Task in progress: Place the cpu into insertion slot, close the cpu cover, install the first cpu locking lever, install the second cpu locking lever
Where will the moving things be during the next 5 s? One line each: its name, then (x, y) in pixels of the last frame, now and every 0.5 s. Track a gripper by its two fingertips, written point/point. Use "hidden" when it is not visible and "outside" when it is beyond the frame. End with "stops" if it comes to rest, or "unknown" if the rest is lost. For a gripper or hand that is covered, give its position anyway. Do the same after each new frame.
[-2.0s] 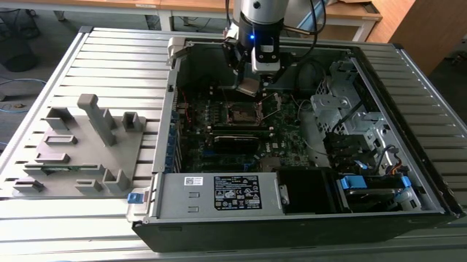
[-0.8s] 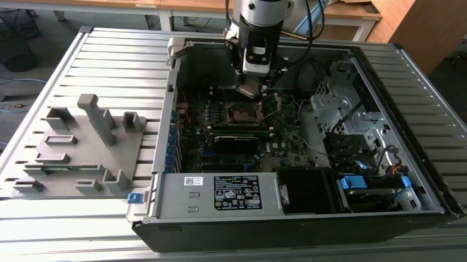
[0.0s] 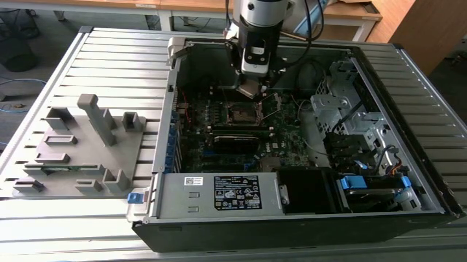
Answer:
gripper: (261, 95)/(245, 86) (261, 96)/(246, 86) (261, 96)/(247, 86) (261, 98)/(248, 87) (260, 99)/(249, 87) (260, 100)/(250, 87) (260, 101)/(251, 88) (259, 102)/(252, 89) stops

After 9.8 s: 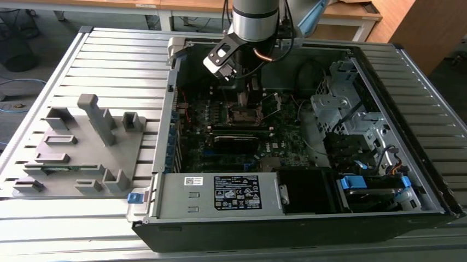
silver CPU chip: (245, 99) (245, 99) (244, 99) (244, 99) (244, 101) (244, 102) (244, 105) (243, 107) (243, 108) stops
gripper: (253, 109)/(251, 95) (253, 109)/(250, 96) (251, 110)/(249, 96) (251, 110)/(249, 96) (251, 111)/(249, 97) (251, 112)/(248, 98) (251, 114)/(248, 100) (250, 116)/(247, 103) (250, 118)/(247, 104) stops

